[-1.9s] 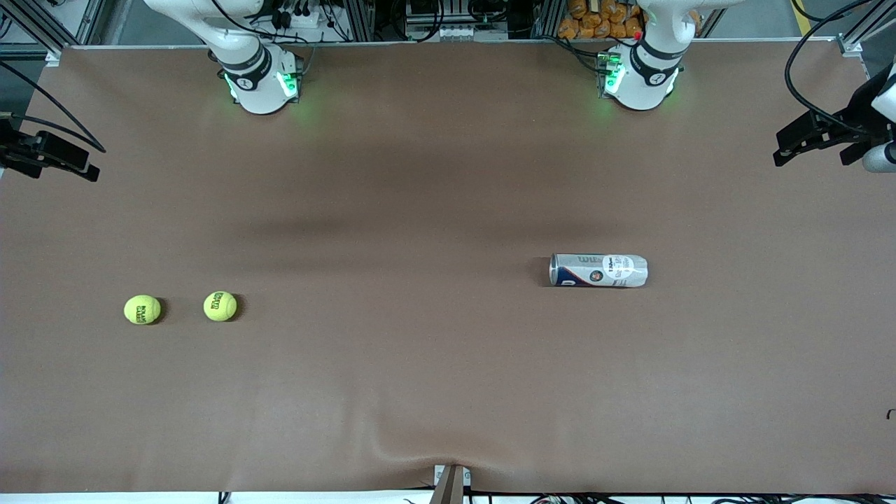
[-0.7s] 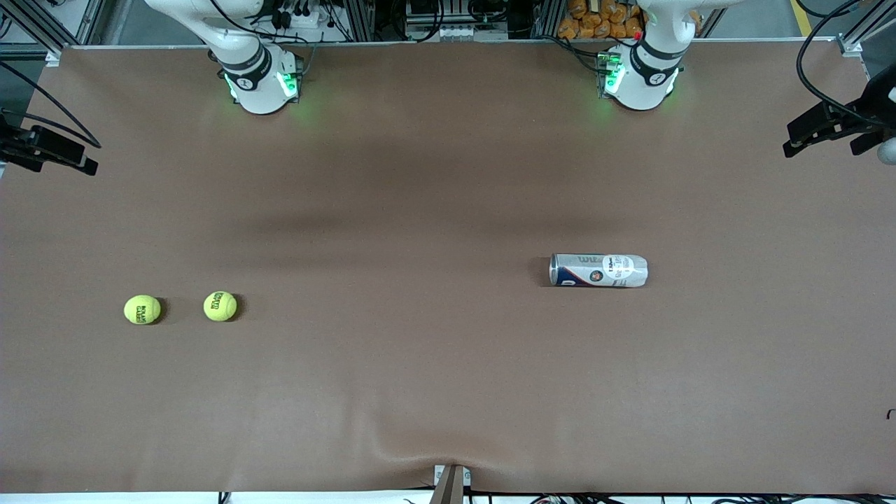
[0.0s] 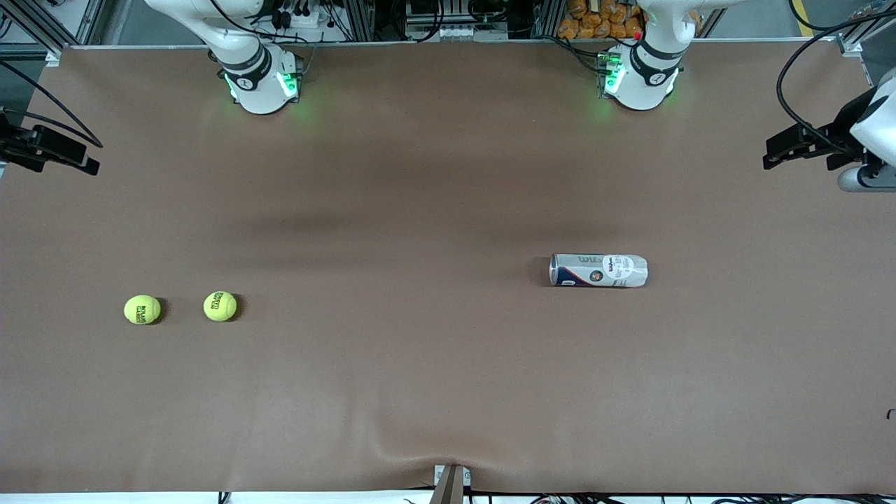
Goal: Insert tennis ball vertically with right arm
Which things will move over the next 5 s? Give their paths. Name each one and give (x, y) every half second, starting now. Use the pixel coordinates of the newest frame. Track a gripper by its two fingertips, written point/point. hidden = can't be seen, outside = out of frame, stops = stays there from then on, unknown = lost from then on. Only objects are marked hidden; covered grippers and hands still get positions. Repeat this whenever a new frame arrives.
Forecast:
robot's left gripper: (767, 165)/(826, 164) (760, 167)/(817, 168) (742, 182)/(798, 188) (677, 202)/(724, 221) (631, 223)/(664, 254) (615, 236)/(635, 271) (615, 241)/(630, 277) (618, 246)/(626, 282) stops

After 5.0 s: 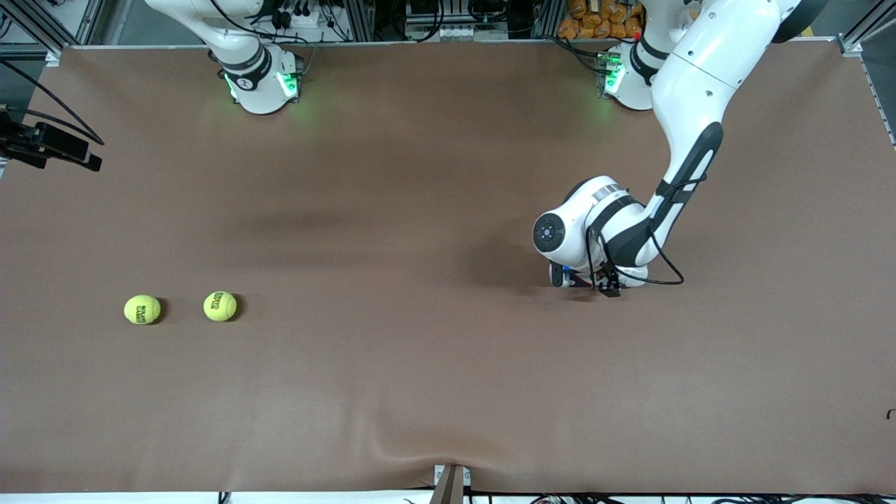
tennis ball can: (598, 270) (598, 273) (598, 275) (598, 276) (598, 276) (582, 274) (537, 273) (478, 270) (430, 268) (402, 270) (389, 270)
robot's left gripper: (618, 250)/(622, 286) (619, 252)/(623, 288) (623, 259)/(628, 294) (622, 260)/(627, 293) (622, 263)/(626, 291) (608, 261)/(610, 289) (566, 261)/(570, 289) (498, 261)/(508, 288) (446, 260)/(458, 285) (414, 269)/(428, 293) (392, 270)/(407, 294)
robot's right gripper: (48, 163)/(98, 165) (48, 163)/(98, 165) (48, 163)/(98, 165) (48, 163)/(98, 165) (48, 163)/(98, 165) (48, 163)/(99, 165) (49, 163)/(99, 165) (49, 163)/(99, 165) (48, 165)/(98, 167) (62, 187)/(111, 191) (102, 228)/(146, 233)

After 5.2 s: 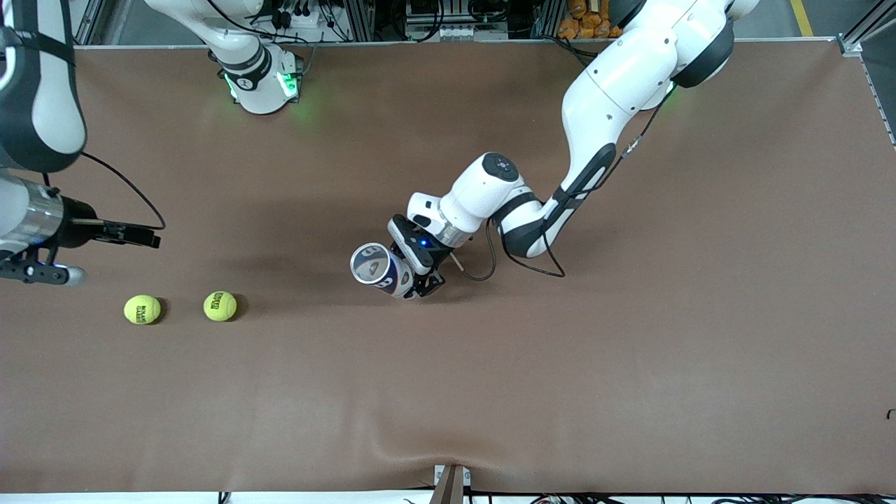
yellow tennis ball: (220, 305) (220, 305) (220, 305) (220, 305) (220, 305) (220, 305) (219, 305) (226, 302) (240, 295) (269, 290) (308, 275)
robot's right gripper: (113, 237)/(156, 242) (139, 259)/(179, 264) (161, 280)/(199, 285) (175, 295)/(211, 300) (183, 302)/(219, 307) (200, 304)/(234, 309) (206, 305)/(230, 309) (209, 302)/(232, 307) (222, 292)/(246, 302) (258, 287)/(281, 301) (298, 270)/(321, 288)

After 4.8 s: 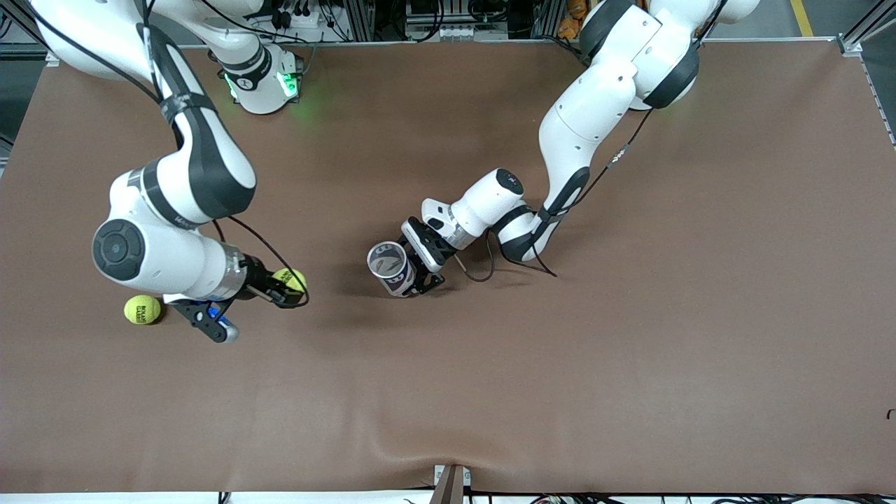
yellow tennis ball: (288, 284) (335, 263) (364, 249) (378, 251) (388, 256) (391, 263) stops
robot's right gripper: (276, 279)/(299, 295) (325, 257)/(347, 275) (353, 241)/(376, 260) (368, 240)/(391, 257) (368, 243)/(396, 266) (359, 243)/(391, 271) (291, 261)/(325, 289) (203, 273)/(240, 294) (147, 276)/(187, 290) (120, 281)/(159, 290) (104, 290)/(142, 296)

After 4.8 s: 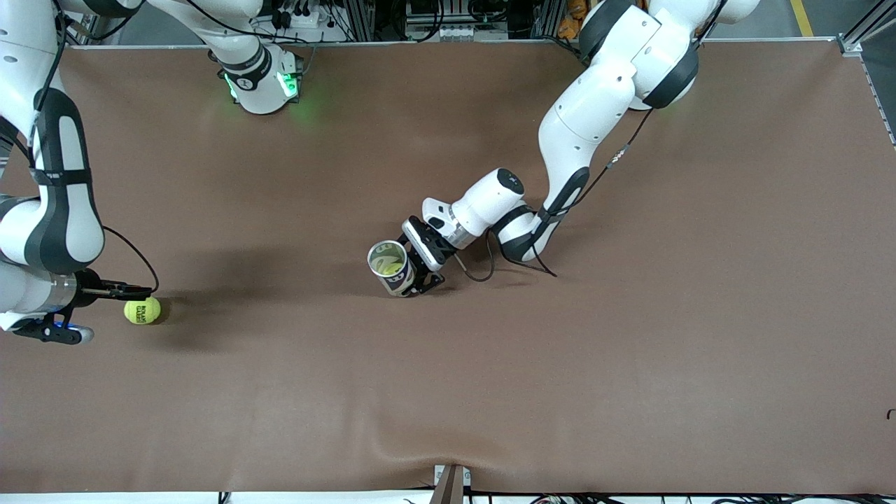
yellow tennis ball: (141, 309) (141, 309) (141, 309) (141, 310) (132, 310) (160, 303) (227, 290) (294, 276) (352, 263) (382, 254) (388, 255)
robot's right gripper: (106, 286)/(145, 292) (104, 299)/(142, 304) (112, 307)/(149, 311) (127, 306)/(158, 309) (119, 308)/(146, 310) (129, 300)/(156, 305) (203, 290)/(228, 302) (290, 269)/(313, 287) (345, 254)/(367, 274) (377, 240)/(400, 259) (382, 245)/(404, 265)

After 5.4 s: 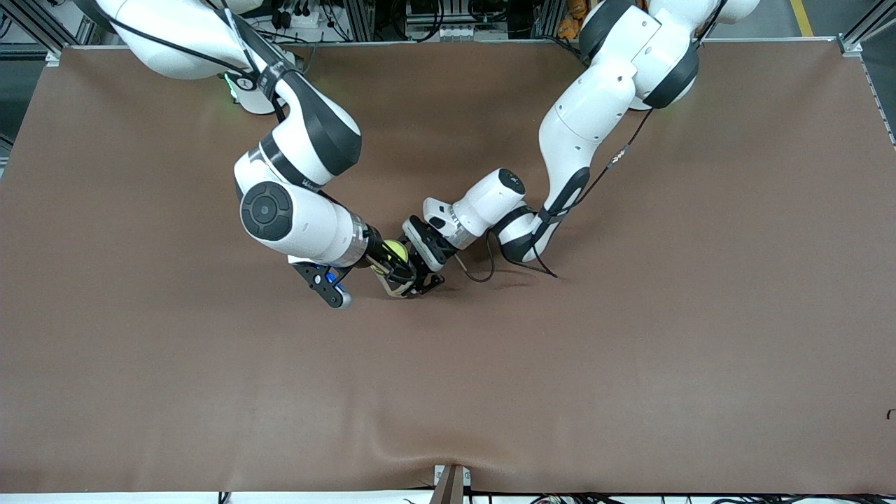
robot's left gripper: (386, 272)/(401, 295) (386, 270)/(402, 294) (387, 266)/(406, 295) (387, 265)/(407, 295) (394, 263)/(413, 292) (407, 263)/(427, 292) (429, 263)/(451, 292) (454, 277)/(480, 304) (489, 304)/(523, 326) (539, 316)/(580, 332) (588, 320)/(634, 330)
robot's right gripper: (377, 243)/(408, 271) (343, 241)/(375, 272) (353, 231)/(387, 259) (323, 246)/(355, 275) (226, 277)/(262, 301) (150, 272)/(197, 288) (47, 223)/(104, 235) (37, 159)/(95, 170) (34, 161)/(94, 166) (27, 167)/(88, 171) (29, 166)/(90, 169)

